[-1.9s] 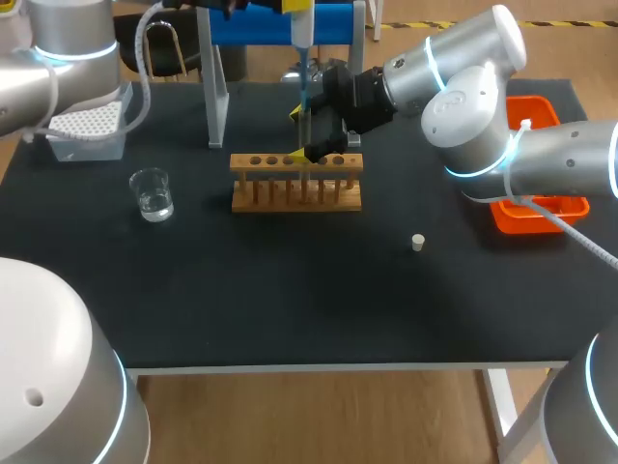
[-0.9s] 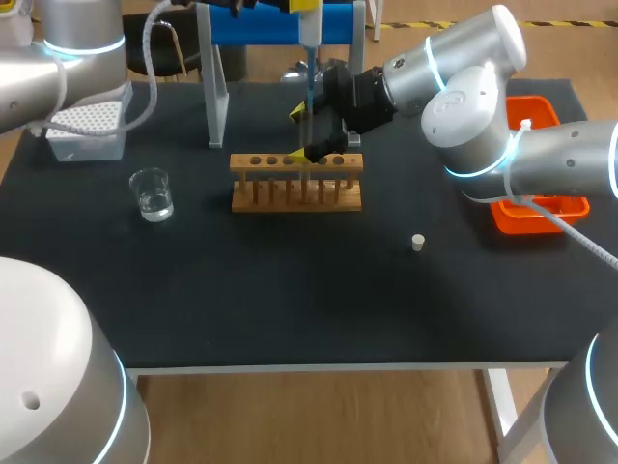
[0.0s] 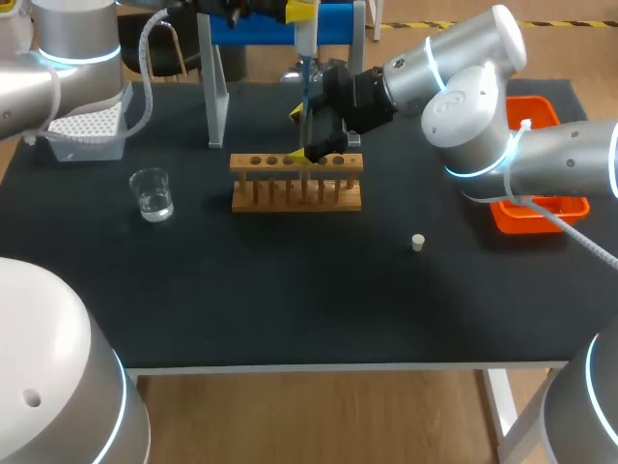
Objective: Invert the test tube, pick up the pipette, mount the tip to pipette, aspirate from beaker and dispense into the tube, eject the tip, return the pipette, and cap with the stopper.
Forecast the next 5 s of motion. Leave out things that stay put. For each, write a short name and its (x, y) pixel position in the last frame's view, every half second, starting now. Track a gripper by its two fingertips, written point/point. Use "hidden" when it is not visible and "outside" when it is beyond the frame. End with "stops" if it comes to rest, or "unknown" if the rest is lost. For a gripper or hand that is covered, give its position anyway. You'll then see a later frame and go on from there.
white pipette with blue tip: (306, 31) (306, 35) (307, 39) (309, 42) (310, 46) (310, 50) stops
robot's left gripper: outside/(316, 6) (320, 1)/(316, 12) (321, 5)/(317, 15) (324, 8)/(320, 18) (325, 11)/(321, 21) (324, 16)/(320, 26) stops

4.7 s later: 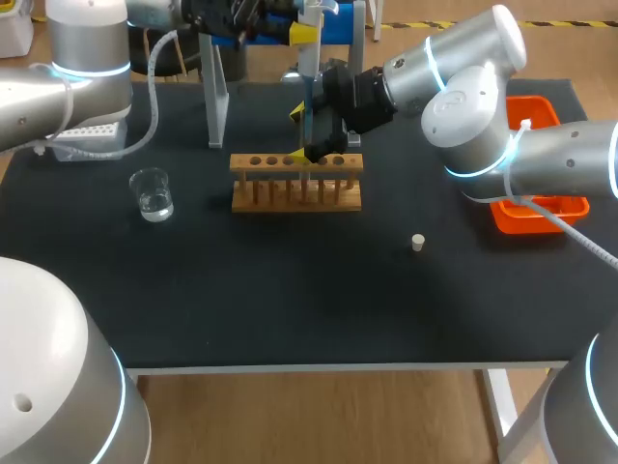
robot's right gripper: (289, 158)/(289, 122) (289, 158)/(289, 122) (289, 158)/(289, 122) (289, 158)/(289, 122) (312, 147)/(314, 113) (340, 125)/(342, 89) (372, 88)/(373, 49) (377, 42)/(380, 12) outside outside outside

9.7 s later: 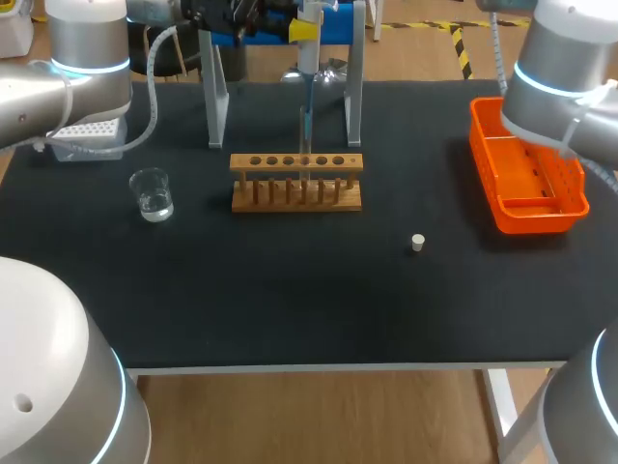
robot's right gripper: outside outside (384, 56)/(389, 14) (362, 96)/(362, 59) (335, 125)/(329, 90) (314, 140)/(310, 106) (299, 148)/(297, 113) (293, 153)/(292, 117) (289, 156)/(290, 122) (283, 157)/(285, 124) (282, 160)/(284, 126)

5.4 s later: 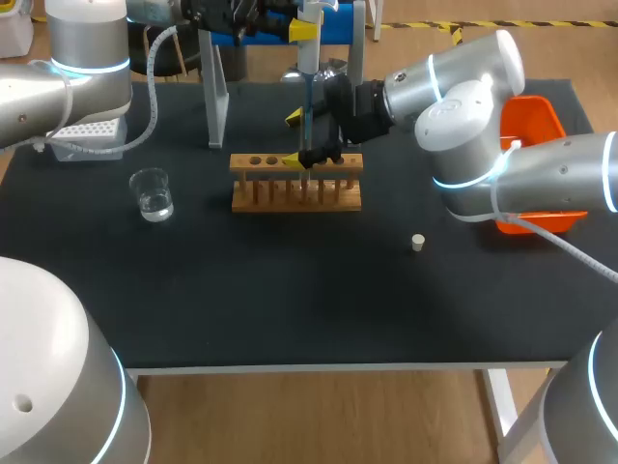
white pipette with blue tip: (308, 50) (308, 50) (309, 49) (310, 48) (312, 43) (313, 39) (313, 34) (315, 29) (317, 24) (320, 18) (295, 20)
robot's left gripper: (323, 17)/(318, 26) (323, 17)/(318, 26) (323, 17)/(318, 26) (325, 14)/(320, 24) (327, 10)/(322, 20) (329, 5)/(325, 15) (329, 0)/(324, 10) outside/(328, 5) outside outside outside

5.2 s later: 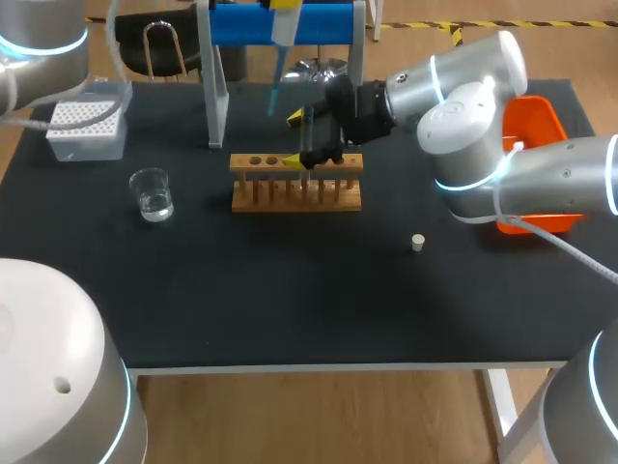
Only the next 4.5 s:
white pipette with blue tip: (285, 21) (282, 65) (283, 97) (284, 104) (290, 118) (299, 126) (305, 131) stops
robot's left gripper: outside (288, 40)/(286, 51) (297, 61)/(297, 72) (297, 63)/(297, 74) (300, 81)/(301, 91) (315, 92)/(317, 102) stops
robot's right gripper: (283, 162)/(286, 127) (283, 162)/(286, 127) (283, 162)/(286, 127) (283, 162)/(286, 127) (283, 162)/(286, 127) (283, 162)/(286, 127) (283, 162)/(286, 127) (297, 162)/(299, 127) (321, 165)/(323, 127) (347, 160)/(347, 121)

